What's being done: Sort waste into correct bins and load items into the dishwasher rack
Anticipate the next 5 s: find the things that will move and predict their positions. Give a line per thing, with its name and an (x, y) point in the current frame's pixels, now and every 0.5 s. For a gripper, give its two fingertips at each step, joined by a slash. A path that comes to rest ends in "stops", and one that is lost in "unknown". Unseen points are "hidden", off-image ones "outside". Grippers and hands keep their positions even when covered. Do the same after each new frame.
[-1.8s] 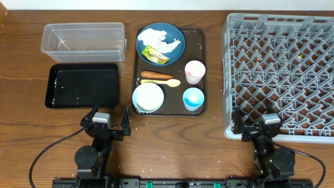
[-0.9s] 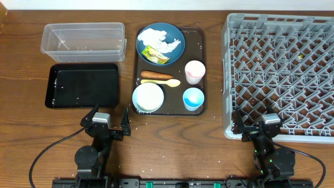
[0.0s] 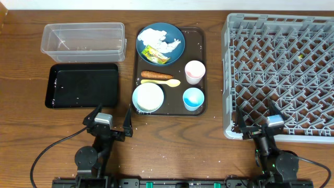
light blue bowl: (148, 98) (148, 98) (148, 98) (148, 98) (148, 98) (146, 95) (145, 93) (131, 88) (110, 83) (91, 77) (79, 70)
white rice: (149, 97) (149, 97) (149, 97) (149, 97) hidden hidden hidden hidden hidden (88, 93) (83, 93)
robot's left gripper: (101, 105)/(128, 108) (102, 87)/(130, 94) (135, 76)/(159, 83) (150, 92)/(169, 96) (155, 99)/(168, 103) (158, 99)/(163, 101) (159, 97)/(159, 98) (125, 77)/(126, 76) (96, 76)/(96, 75) (87, 70)/(87, 69) (74, 62)/(73, 62)
robot's right gripper: (238, 106)/(267, 100) (242, 102)/(275, 94) (241, 81)/(273, 74) (234, 81)/(264, 74) (234, 81)/(263, 75) (234, 81)/(263, 75) (234, 81)/(263, 75) (234, 82)/(263, 76) (234, 84)/(263, 77) stops

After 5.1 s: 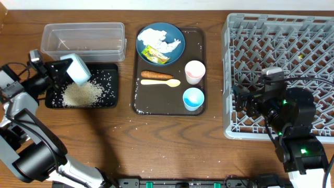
light blue bowl: (77, 69) (82, 67) (95, 66) (140, 75) (152, 89) (148, 98) stops
robot's left gripper: (72, 60)/(72, 60) (77, 56)/(76, 56) (91, 53)/(91, 53) (155, 57)/(155, 57) (163, 95)/(163, 95) (160, 99)/(163, 99) (151, 94)/(171, 98) (144, 30)/(169, 34) (152, 43)/(172, 49) (157, 46)/(164, 49) (157, 42)/(157, 42)

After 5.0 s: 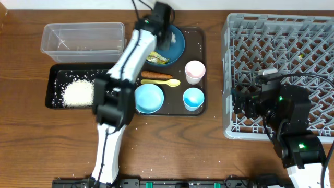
crumpled white napkin: (158, 35) (130, 30) (106, 41) (93, 47) stops
yellow-green snack wrapper: (155, 56) (160, 49) (161, 48) (162, 48) (162, 48) (162, 46) (159, 44) (117, 36) (106, 41) hidden (108, 44)
robot's left gripper: (156, 39)/(157, 39) (100, 16)/(101, 16) (83, 34)/(99, 29) (105, 28)/(123, 27) (147, 36)/(164, 40) (152, 44)/(165, 47) (158, 42)/(158, 42) (102, 17)/(103, 17) (90, 42)/(106, 37) (107, 53)/(126, 49) (164, 88)/(181, 91)

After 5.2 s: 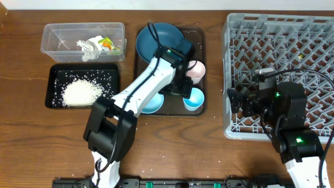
light blue cup: (193, 99) (187, 98) (189, 84) (193, 65) (193, 66) (199, 68) (216, 61) (232, 54) (241, 72) (249, 70) (250, 93)
robot's left gripper: (169, 93)/(185, 96) (176, 97)/(177, 97) (171, 72)/(172, 71) (182, 69)/(182, 69) (183, 72)/(183, 71) (189, 75)/(189, 75) (188, 76)/(190, 74) (175, 68)/(178, 65) (150, 68)/(156, 67) (135, 71)/(143, 70) (133, 72)/(140, 71)
robot's right gripper: (228, 90)/(255, 85) (228, 90)/(255, 85) (214, 81)/(235, 72) (199, 83)/(210, 65) (195, 80)/(204, 59) (191, 82)/(197, 59) (193, 80)/(197, 63) (230, 60)/(235, 51) (235, 73)/(243, 74) (244, 74)/(261, 75) (243, 93)/(260, 94)

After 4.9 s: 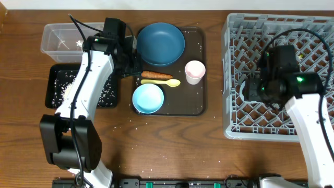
light blue cup: (251, 91) (246, 99) (240, 103) stops
pink cup: (195, 72) (195, 72) (195, 72) (195, 72) (190, 68) (182, 57) (178, 53) (184, 56) (197, 53) (220, 50) (230, 58)
robot's left gripper: (133, 72)/(140, 71) (133, 73)/(140, 71) (157, 63)/(167, 64) (180, 64)/(194, 68) (185, 73)/(185, 73) (171, 50)/(171, 50) (177, 54)/(177, 54) (183, 58)/(183, 58) (184, 60)/(185, 58) (173, 54)/(177, 52) (152, 62)/(160, 60)
robot's right gripper: (245, 92)/(262, 93) (237, 100)/(253, 101) (233, 98)/(258, 102) (246, 84)/(273, 88) (246, 82)/(273, 86) (219, 58)/(239, 53) (189, 72)/(198, 50) (181, 71)/(185, 52) (184, 67)/(187, 52) (236, 52)/(246, 50) (262, 55)/(280, 58)

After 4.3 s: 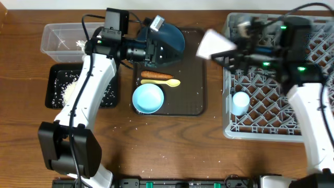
pink cup: (216, 46) (226, 55) (236, 64) (243, 73) (242, 75) stops
robot's left gripper: (179, 56)/(181, 54) (161, 57)/(167, 55) (148, 66)/(156, 65) (141, 66)/(150, 66) (141, 66)/(149, 66) (135, 86)/(143, 86) (146, 95)/(155, 96) (150, 96)/(158, 96) (156, 96)/(165, 96) (156, 102)/(164, 103) (124, 87)/(134, 85)
robot's right gripper: (216, 54)/(223, 45) (255, 58)/(270, 61) (252, 59)/(269, 62) (236, 73)/(251, 76) (231, 66)/(255, 71) (225, 50)/(251, 51) (218, 54)/(244, 54) (218, 55)/(244, 55) (218, 55)/(244, 55) (218, 55)/(244, 55) (196, 63)/(217, 60)

